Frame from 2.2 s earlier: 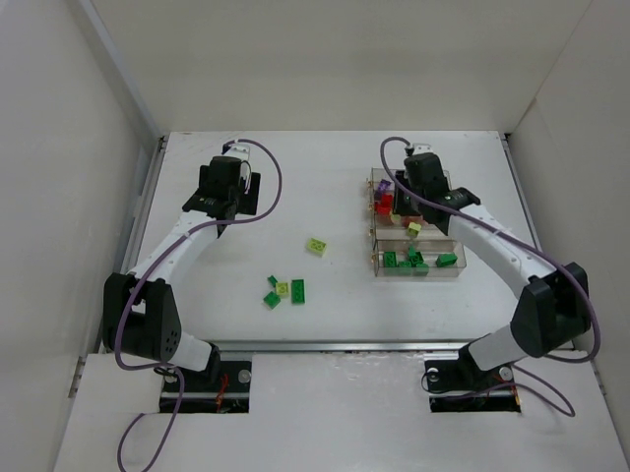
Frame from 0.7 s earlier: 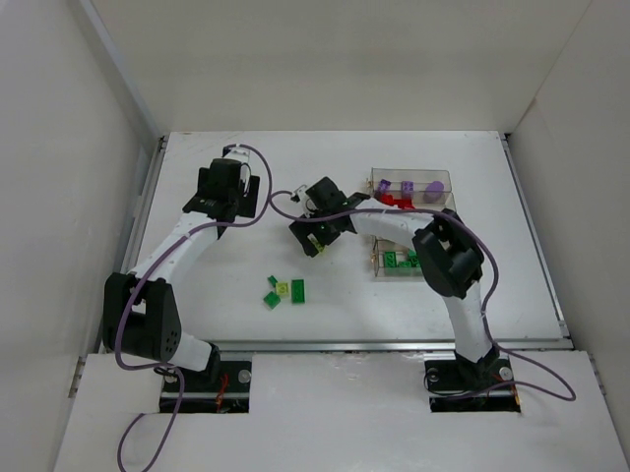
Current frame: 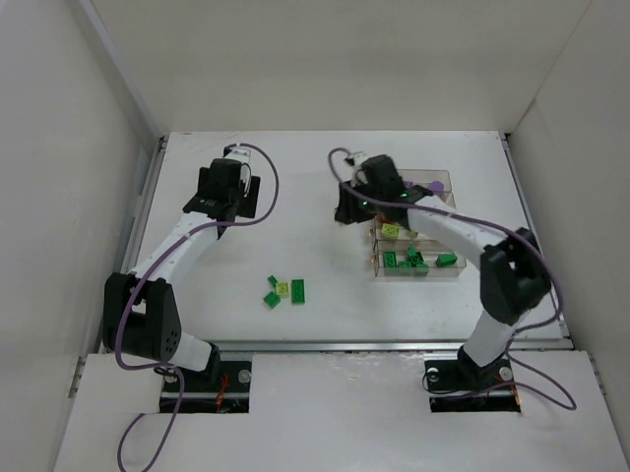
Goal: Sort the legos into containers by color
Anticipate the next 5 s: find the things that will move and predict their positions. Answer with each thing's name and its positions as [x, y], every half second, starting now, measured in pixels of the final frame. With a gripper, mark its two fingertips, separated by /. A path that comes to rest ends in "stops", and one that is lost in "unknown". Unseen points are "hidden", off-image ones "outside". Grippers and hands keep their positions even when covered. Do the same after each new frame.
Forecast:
long green brick: [297, 291] [297, 291] [297, 291] [297, 291] [297, 291] [297, 291] hidden hidden [433, 257] stops
robot's left gripper: [212, 199]/[245, 204] [223, 200]/[255, 208] [223, 200]/[255, 209] [177, 207]/[214, 211] [170, 210]/[208, 212] [173, 210]/[211, 212] [174, 212]/[212, 208] [173, 214]/[210, 207] [202, 215]/[239, 224] [292, 256]/[303, 289] [283, 277]/[293, 302]
robot's right gripper: [335, 219]/[344, 216] [395, 217]/[406, 218] [377, 221]/[409, 220] [300, 276]/[328, 260] [287, 302]/[312, 292] [295, 295]/[304, 292] [363, 252]/[373, 255] [424, 244]/[431, 252] [422, 232]/[441, 259] [416, 201]/[444, 220] [409, 204]/[439, 220]

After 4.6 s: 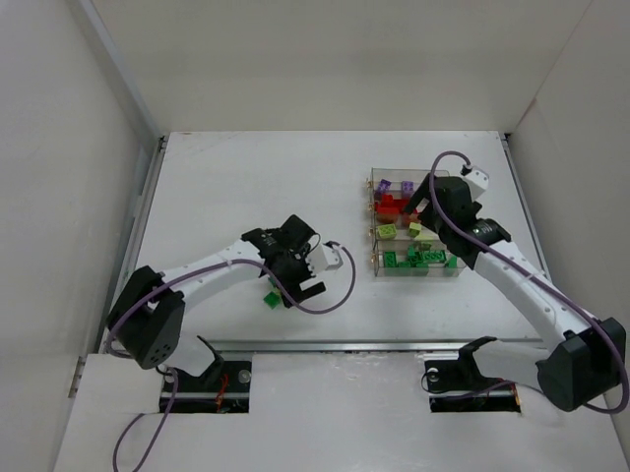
small lime brick: [282, 289] hidden hidden hidden hidden [399, 242] [399, 242] [399, 242] [399, 242] hidden hidden
robot's left gripper: [288, 271]/[299, 302] [284, 279]/[292, 300] [299, 266]/[304, 276] [358, 214]/[363, 224] [390, 211]/[401, 230] [351, 187]/[375, 213] [147, 210]/[189, 203] [140, 221]/[183, 212] [145, 219]/[188, 211] stops
robot's right gripper: [411, 201]/[440, 219] [409, 204]/[440, 219] [413, 202]/[444, 218] [435, 194]/[465, 213] [450, 191]/[484, 210] [428, 183]/[463, 195] [277, 295]/[301, 271] [257, 314]/[273, 295] [266, 305]/[274, 297] [355, 225]/[367, 225] [386, 246]/[414, 251]

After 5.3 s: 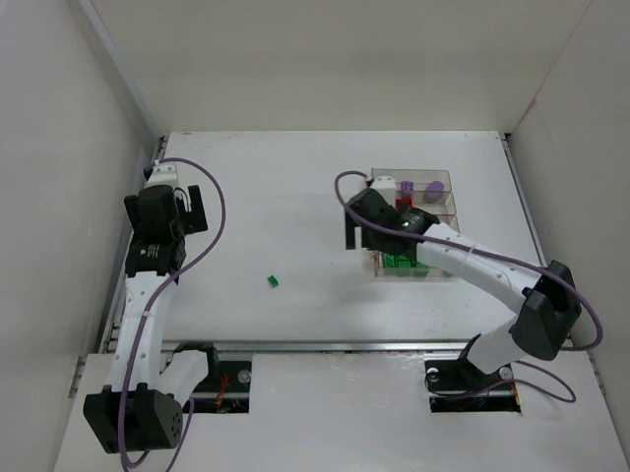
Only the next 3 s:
tiny green brick: [273, 281] hidden hidden hidden [398, 261] stops
robot's left gripper: [150, 220]/[192, 213] [150, 220]/[192, 213] [150, 220]/[192, 213] [150, 220]/[192, 213] [149, 220]/[191, 213] [144, 226]/[186, 218] [139, 227]/[182, 216]
robot's right gripper: [354, 238]/[389, 236] [264, 289]/[287, 272] [276, 278]/[279, 276] [389, 231]/[393, 232] [391, 247]/[424, 252] [556, 230]/[577, 263] [613, 267]/[624, 300]

